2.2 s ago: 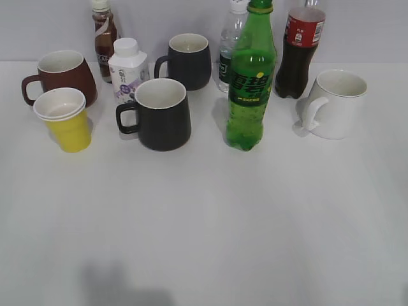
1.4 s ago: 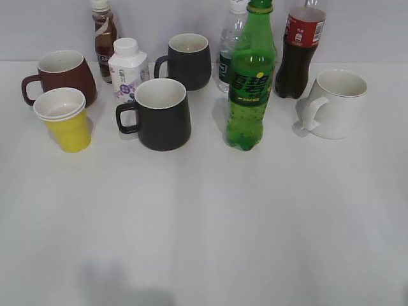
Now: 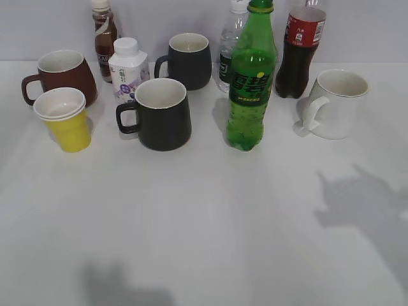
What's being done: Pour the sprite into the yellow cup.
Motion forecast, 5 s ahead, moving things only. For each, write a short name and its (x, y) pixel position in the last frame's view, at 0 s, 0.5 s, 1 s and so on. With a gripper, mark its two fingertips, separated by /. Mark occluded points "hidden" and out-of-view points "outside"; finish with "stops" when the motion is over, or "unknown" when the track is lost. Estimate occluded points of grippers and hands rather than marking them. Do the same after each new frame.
yellow paper cup: (64, 119) (64, 119) (65, 118) (66, 114) (72, 109) (71, 111) (68, 131) (84, 160) (100, 171) (127, 150) (155, 135)
green Sprite bottle: (251, 78) (251, 78) (251, 78) (251, 78) (251, 78) (251, 78) (251, 78) (250, 77) (248, 75) (243, 66) (233, 68)
robot's left gripper: outside (19, 141)/(45, 144) (40, 153)/(74, 157) (57, 128)/(90, 133) (71, 107)/(102, 111) (77, 110)/(97, 112) (76, 128)/(96, 135) (100, 157)/(116, 168) (116, 170)/(130, 184) (142, 147)/(155, 164) (179, 135)/(192, 150)
robot's right gripper: outside (342, 99)/(375, 90) (323, 100)/(355, 91) (323, 100)/(355, 90) (323, 100)/(355, 90) (315, 99)/(343, 88) (252, 123)/(288, 107) (227, 115)/(258, 103) (220, 107)/(244, 98) (225, 102)/(244, 90) (223, 98)/(235, 76)

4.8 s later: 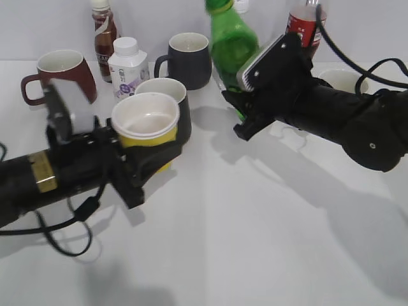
yellow paper cup: (147, 131) (163, 139) (168, 149) (172, 153) (173, 157) (175, 161) (177, 164) (177, 165) (177, 165) (177, 165) (175, 160)
green Sprite bottle: (239, 59) (227, 79) (237, 78) stops
robot's left gripper: (166, 131)/(179, 146) (180, 138)/(193, 153) (187, 148)/(198, 165) (190, 151)/(201, 168) (193, 156)/(203, 175) (196, 161)/(205, 181) (196, 163)/(205, 183) (196, 163)/(205, 183) (196, 163)/(205, 183) (196, 163)/(205, 183) (195, 159)/(204, 178)
robot's right gripper: (226, 92)/(243, 75) (226, 95)/(235, 71) (242, 83)/(249, 58) (241, 74)/(246, 49) (241, 70)/(245, 44) (241, 69)/(244, 43) (242, 68)/(244, 43) (242, 68)/(244, 43) (242, 68)/(244, 42) (242, 68)/(244, 42) (242, 71)/(246, 45)

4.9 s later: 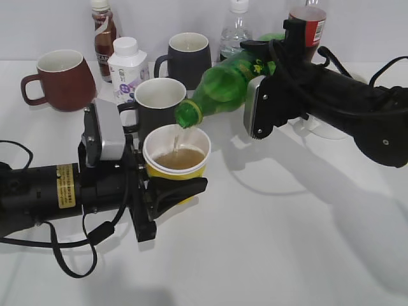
yellow paper cup: (177, 164) (170, 147) (104, 113) (66, 97) (68, 106) (71, 114) stops
green Sprite bottle: (235, 78) (237, 73) (254, 50) (264, 39) (266, 43) (268, 47) (264, 54) (259, 62) (254, 70) stops
robot's left gripper: (196, 162)/(205, 182) (189, 145)/(200, 162) (124, 103)/(139, 114) (58, 88)/(76, 94) (71, 105)/(88, 110) (79, 114)/(97, 120) (73, 124)/(101, 132) (63, 138)/(92, 146) (57, 157)/(86, 166) (59, 153)/(84, 161) (21, 164)/(49, 166)
robot's right gripper: (242, 69)/(245, 44) (240, 78)/(248, 52) (236, 72)/(255, 56) (241, 70)/(261, 62) (242, 73)/(262, 66) (242, 73)/(262, 66) (241, 75)/(261, 67) (233, 95)/(251, 87) (224, 101)/(250, 91) (239, 126)/(269, 115) (288, 150)/(322, 142)

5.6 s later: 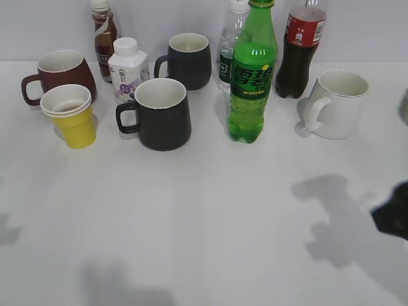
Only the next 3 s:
robot's right gripper: (377, 215)/outside outside outside outside outside outside outside

